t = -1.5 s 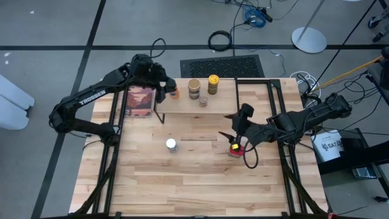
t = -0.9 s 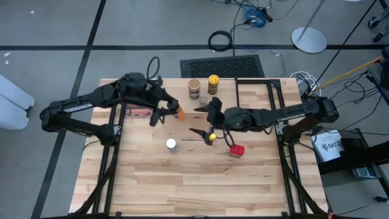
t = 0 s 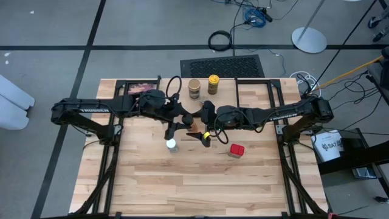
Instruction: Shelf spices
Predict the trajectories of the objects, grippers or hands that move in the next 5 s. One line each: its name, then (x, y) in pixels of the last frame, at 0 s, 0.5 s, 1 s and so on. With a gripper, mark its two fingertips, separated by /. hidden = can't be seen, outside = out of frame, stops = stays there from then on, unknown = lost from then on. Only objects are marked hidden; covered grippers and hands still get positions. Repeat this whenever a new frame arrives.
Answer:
orange spice jar with black lid: (191, 124) (191, 124) (191, 125) (191, 125) (216, 125) (237, 129) (235, 137) (229, 142) (222, 145) (220, 146) (219, 147)
robot's left gripper: (192, 117)/(191, 126) (192, 117)/(191, 126) (192, 117)/(191, 126) (194, 110)/(192, 126) (178, 98)/(177, 117) (177, 99)/(177, 118) (179, 100)/(178, 118) (179, 100)/(178, 119) (179, 104)/(178, 122) (191, 118)/(189, 135) (195, 121)/(193, 138)
robot's right gripper: (187, 133)/(189, 116) (187, 131)/(189, 118) (187, 128)/(188, 120) (188, 129)/(190, 121) (210, 124)/(210, 116) (238, 137)/(237, 129) (238, 144)/(238, 136) (224, 147)/(225, 139) (218, 148)/(219, 141) (216, 151)/(218, 143) (215, 150)/(217, 143)

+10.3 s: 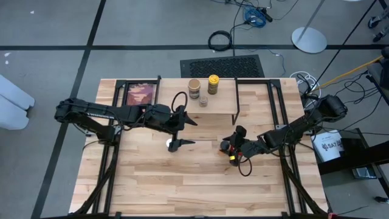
spice jar with tan lid: (194, 89) (194, 89) (194, 89) (194, 89) (194, 89) (194, 89) (195, 89) (195, 89) (194, 89) (193, 89) (179, 94)
robot's left gripper: (197, 125)/(195, 142) (197, 125)/(195, 142) (196, 114)/(197, 131) (189, 91)/(194, 108) (185, 75)/(190, 91) (191, 79)/(194, 94) (191, 76)/(194, 90) (195, 78)/(197, 93) (196, 81)/(198, 92) (194, 82)/(195, 93) (181, 85)/(182, 96)
robot's right gripper: (220, 150)/(223, 140) (218, 147)/(221, 136) (221, 134)/(225, 123) (231, 109)/(237, 97) (233, 112)/(237, 100) (229, 112)/(234, 100) stops

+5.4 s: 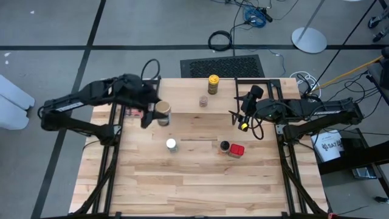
spice jar with tan lid: (163, 113) (155, 132) (155, 139) (155, 145) (157, 146) (159, 147) stops
robot's left gripper: (165, 105)/(166, 117) (157, 124)/(159, 135) (155, 134)/(159, 145) (155, 137)/(159, 148) (156, 138)/(161, 148) (159, 141)/(164, 151) (159, 139)/(166, 153) (161, 140)/(167, 154) (161, 139)/(167, 153) (161, 135)/(167, 151) (161, 134)/(167, 150)
robot's right gripper: (229, 110)/(234, 98) (229, 110)/(234, 98) (229, 110)/(234, 99) (229, 110)/(234, 99) (229, 110)/(234, 99) (229, 110)/(234, 99) (229, 110)/(234, 99) (222, 99)/(226, 87) (218, 86)/(221, 74) (215, 84)/(218, 72) (212, 85)/(215, 73)

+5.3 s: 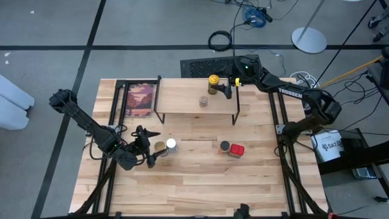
spice jar with yellow lid: (213, 85) (213, 85) (214, 85) (221, 87) (216, 107) (207, 126) (195, 137) (187, 143) (185, 144) stops
robot's left gripper: (161, 134)/(167, 149) (161, 134)/(167, 149) (161, 134)/(167, 149) (160, 132)/(167, 148) (160, 130)/(167, 145) (159, 128)/(167, 143) stops
robot's right gripper: (210, 86)/(212, 74) (210, 85)/(212, 75) (212, 83)/(213, 75) (219, 86)/(220, 78) (216, 106)/(215, 96) (206, 128)/(205, 118) (190, 141)/(190, 131) (183, 145)/(183, 136) (182, 146)/(181, 137) stops

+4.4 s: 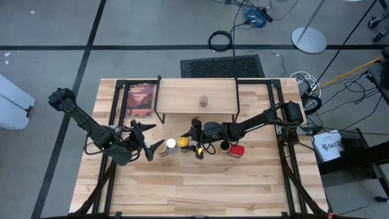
robot's left gripper: (157, 126)/(165, 140) (157, 126)/(165, 140) (157, 126)/(165, 140) (157, 126)/(165, 140) (157, 126)/(165, 140) (157, 126)/(165, 140) (157, 125)/(165, 140) (163, 120)/(171, 135) (169, 95)/(177, 110) (184, 85)/(191, 99) (201, 91)/(205, 106)
robot's right gripper: (181, 146)/(181, 137) (181, 149)/(181, 139) (181, 149)/(180, 139) (180, 148)/(180, 138) (180, 147)/(180, 138) (180, 148)/(180, 136) (181, 143)/(181, 131) (195, 136)/(194, 123) (217, 122)/(220, 109) (220, 121)/(223, 108) (222, 120)/(225, 107)

